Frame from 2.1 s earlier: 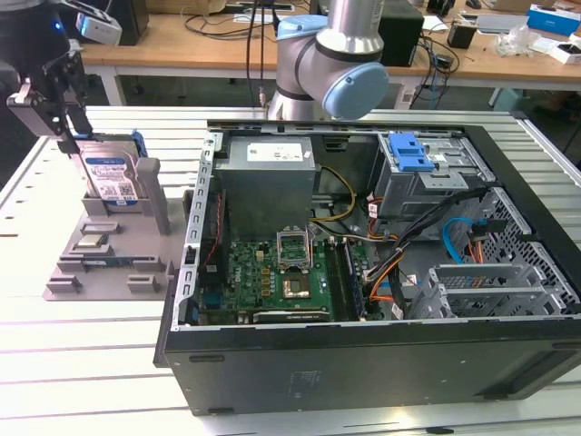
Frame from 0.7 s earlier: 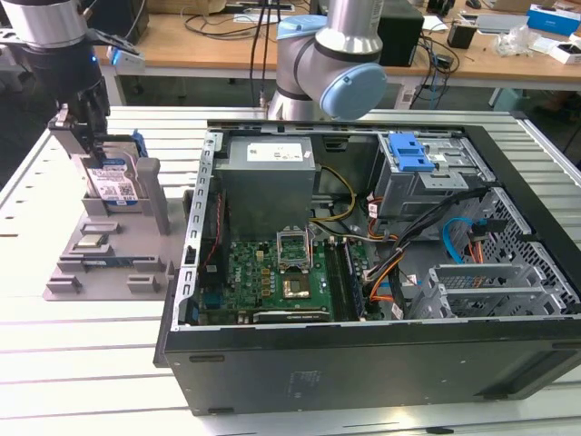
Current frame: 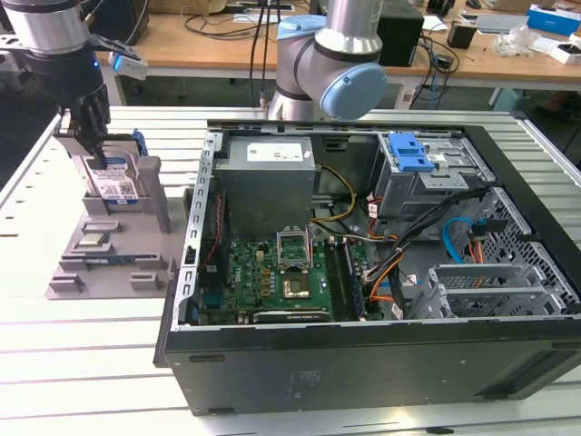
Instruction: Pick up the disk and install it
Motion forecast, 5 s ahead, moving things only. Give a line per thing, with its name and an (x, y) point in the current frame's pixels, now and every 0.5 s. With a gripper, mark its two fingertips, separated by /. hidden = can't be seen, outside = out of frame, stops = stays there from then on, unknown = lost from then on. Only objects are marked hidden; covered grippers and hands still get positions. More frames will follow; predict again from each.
hard disk in blue caddy: (114, 172) (114, 172) (114, 170) (112, 167) (111, 163) (110, 159) (108, 153) (106, 147) (103, 140) (102, 134) (99, 128)
black robot gripper: (97, 169)/(100, 159) (97, 169)/(100, 159) (97, 167)/(99, 157) (95, 164)/(98, 154) (94, 160)/(96, 150) (92, 156)/(95, 146) (90, 149)/(92, 139) (87, 142)/(90, 132) (84, 134)/(87, 124) (82, 128)/(85, 119) (79, 121)/(81, 112)

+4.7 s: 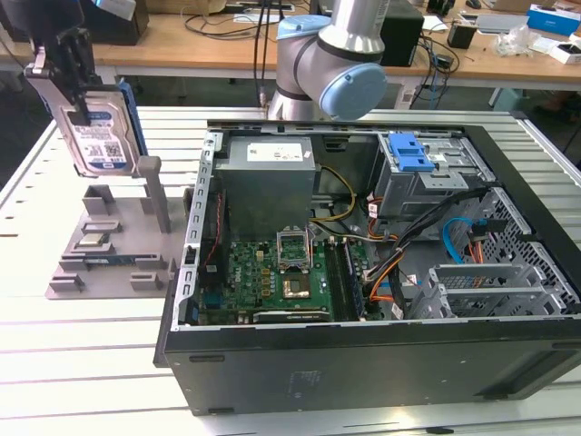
hard disk in blue caddy: (101, 132) (97, 125) (94, 117) (91, 108) (87, 100) (84, 91) (81, 82) (77, 73) (74, 64) (71, 54) (66, 42)
black robot gripper: (81, 125)/(83, 116) (77, 118)/(80, 109) (74, 110)/(76, 100) (70, 100)/(73, 91) (66, 90)/(69, 81) (62, 80)/(65, 71) (58, 69)/(61, 60) (54, 58)/(57, 49) (49, 47)/(53, 39) (45, 36)/(49, 28) (40, 22)/(44, 15)

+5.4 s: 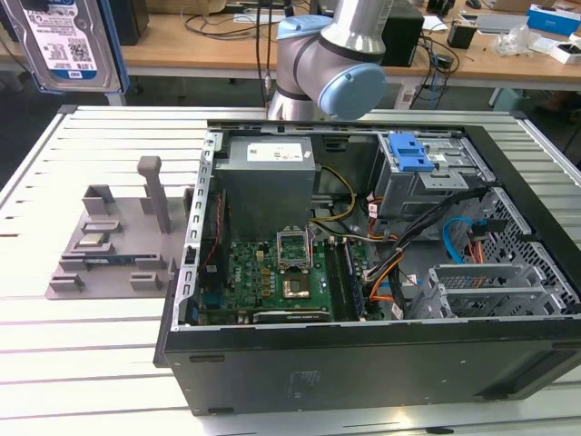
hard disk in blue caddy: (63, 33) (59, 22) (56, 14) (53, 8) (50, 4) (50, 2) (50, 1) (52, 0) hidden hidden hidden

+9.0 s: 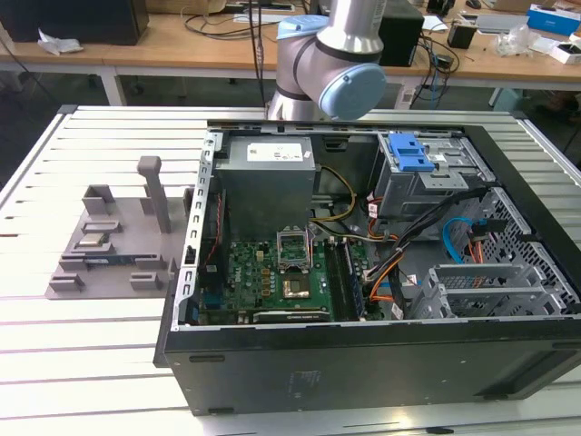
hard disk in blue caddy: hidden hidden hidden hidden hidden hidden (82, 0) (84, 1) (87, 1) (91, 2) (94, 3)

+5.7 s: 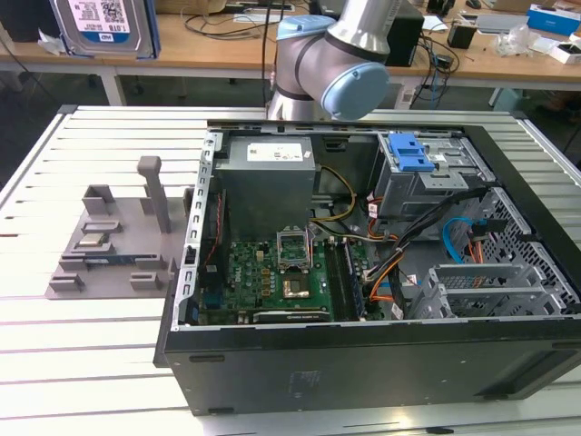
hard disk in blue caddy: (100, 5) (103, 9) (106, 16) (109, 25) (112, 35) (115, 45) (115, 56) (108, 69) (100, 84) (94, 94) (94, 101)
black robot gripper: outside outside outside outside outside outside (94, 40)/(97, 31) (86, 54)/(89, 44) (76, 70)/(80, 60) (71, 81)/(74, 70) (71, 88)/(75, 77)

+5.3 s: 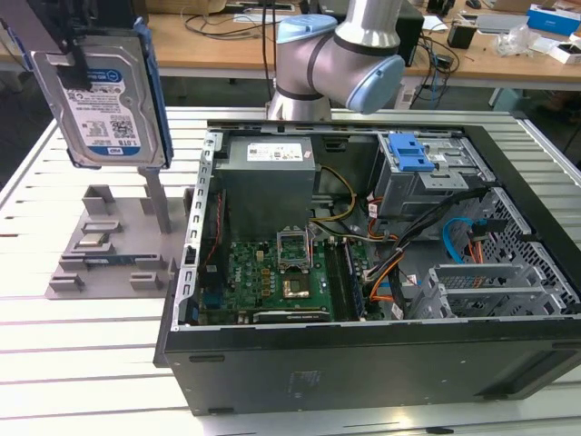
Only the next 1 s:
hard disk in blue caddy: (100, 103) (124, 105) (139, 106)
black robot gripper: (77, 89)/(81, 78) (103, 92)/(106, 81) (119, 94)/(122, 83)

